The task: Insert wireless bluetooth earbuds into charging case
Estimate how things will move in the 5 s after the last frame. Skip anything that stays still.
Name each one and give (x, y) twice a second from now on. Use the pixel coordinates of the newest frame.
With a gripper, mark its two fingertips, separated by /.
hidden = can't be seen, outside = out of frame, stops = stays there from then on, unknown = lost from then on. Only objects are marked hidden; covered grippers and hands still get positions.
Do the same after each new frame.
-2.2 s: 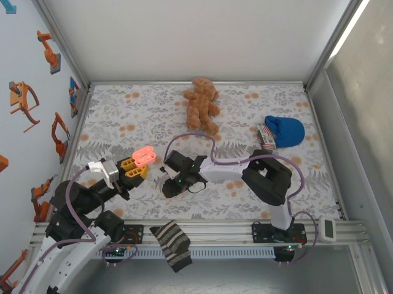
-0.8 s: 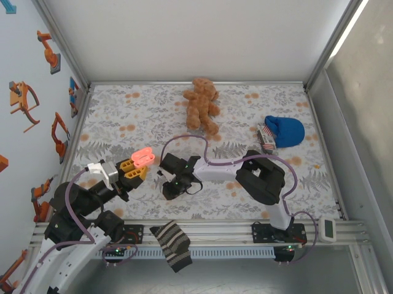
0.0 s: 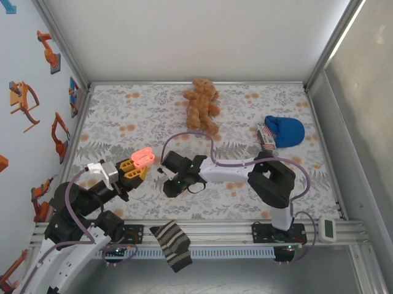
pink charging case: (142, 157) (144, 157) (150, 154) (159, 149) (162, 146) stops
pink earbud: hidden hidden hidden (187, 138) (176, 137) (166, 140) (160, 145) (159, 147) stops
robot's left gripper: (141, 162)/(144, 166) (141, 161)/(144, 165) (148, 159)/(151, 163) (157, 154)/(160, 157) (161, 151)/(164, 155) stops
robot's right gripper: (166, 194)/(169, 193) (173, 172)/(175, 170) (187, 156)/(190, 153) (186, 141)/(189, 137) (174, 140)/(176, 136) (166, 143)/(167, 138) (161, 147)/(163, 142) (161, 149)/(162, 144) (161, 152)/(162, 147) (159, 156)/(161, 146) (163, 151)/(170, 131)

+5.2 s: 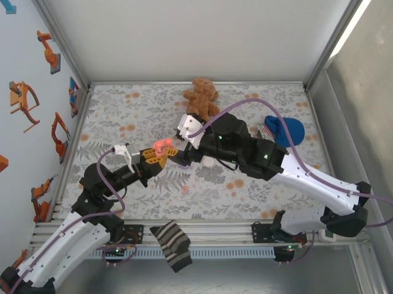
pink charging case: (163, 147) (163, 149) (162, 151) (161, 153) (159, 154) (157, 154) stops
pink earbud: (160, 150) (160, 152) (159, 154) (157, 156) (155, 157) stops
robot's left gripper: (162, 153)/(165, 156) (160, 155)/(163, 158) (161, 157)/(163, 160) (158, 158)/(160, 162) (155, 160)/(158, 163) stops
robot's right gripper: (166, 150)/(177, 126) (172, 146)/(190, 121) (193, 132)/(216, 117) (196, 146)/(218, 135) (192, 168)/(210, 161) (186, 184)/(199, 182) (179, 188)/(188, 187) (178, 189)/(187, 187) (178, 192)/(186, 190) stops

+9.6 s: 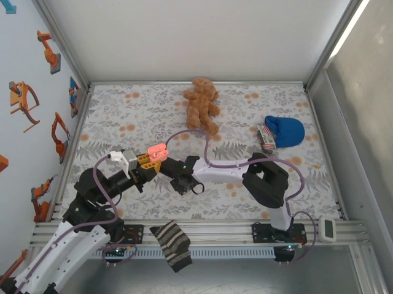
pink charging case: (158, 153) (160, 149) (166, 143) (171, 130) (175, 123) stops
pink earbud: (155, 156) (157, 151) (163, 145) (168, 133) (171, 126) stops
pink earbud: hidden hidden hidden (191, 111) (186, 113) (182, 115) (180, 118) (179, 121) (179, 123) (180, 124) (182, 125)
robot's left gripper: (155, 158)/(158, 161) (158, 154)/(160, 158) (165, 149)/(167, 152) (170, 137)/(172, 141) (175, 129)/(177, 132) stops
robot's right gripper: (182, 188)/(185, 186) (189, 165)/(193, 163) (194, 130)/(198, 127) (188, 117)/(192, 114) (182, 116)/(185, 111) (178, 116)/(181, 112) (179, 119)/(182, 115) (178, 121)/(182, 116) (178, 123)/(182, 117) (177, 126)/(182, 119) (176, 121)/(185, 110)

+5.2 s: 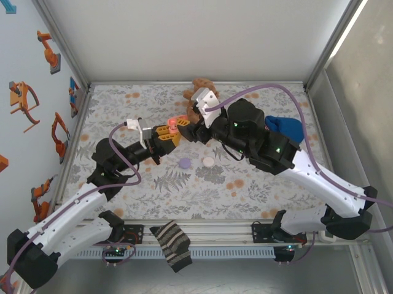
pink charging case: (178, 124) (179, 125) (183, 128) (182, 125) (182, 125) (182, 125) (181, 127) (177, 131) (174, 137) (173, 141) (174, 143)
robot's left gripper: (178, 131)/(179, 134) (178, 130)/(180, 135) (182, 132)/(184, 137) (182, 129)/(183, 134) (182, 127)/(183, 132) (182, 127)/(183, 131) (182, 128)/(183, 132) (177, 131)/(179, 136) (173, 138)/(174, 143) (173, 143)/(174, 148) (173, 145)/(174, 150)
robot's right gripper: (176, 120)/(190, 105) (206, 113)/(224, 101) (190, 123)/(199, 115) (183, 122)/(190, 117) (180, 125)/(185, 119) (180, 123)/(185, 116) (185, 125)/(192, 115) (194, 130)/(202, 114) (195, 145)/(199, 124) (189, 156)/(188, 132) (180, 156)/(179, 136)

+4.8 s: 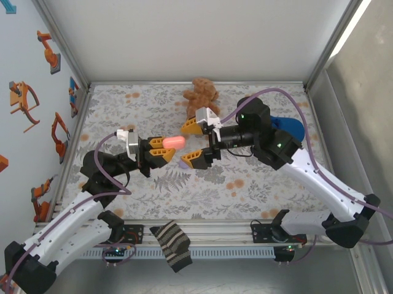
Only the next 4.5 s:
pink charging case: (174, 143) (174, 143) (174, 145) (181, 139) (189, 133) (200, 145) (204, 164) (200, 178) (200, 181) (200, 184)
robot's left gripper: (173, 144)/(174, 149) (173, 145)/(174, 150) (173, 146)/(174, 151) (169, 143)/(172, 162) (151, 149)/(161, 169) (121, 147)/(143, 163) (109, 153)/(133, 165) (108, 156)/(132, 166) (118, 157)/(140, 169) (115, 157)/(138, 169)
robot's right gripper: (182, 159)/(180, 135) (178, 153)/(177, 140) (176, 150)/(176, 145) (177, 143)/(177, 139) (187, 136)/(188, 133) (199, 148)/(201, 147) (203, 167)/(206, 166) (199, 179)/(201, 179) (196, 185)/(199, 185) (196, 186)/(200, 186)

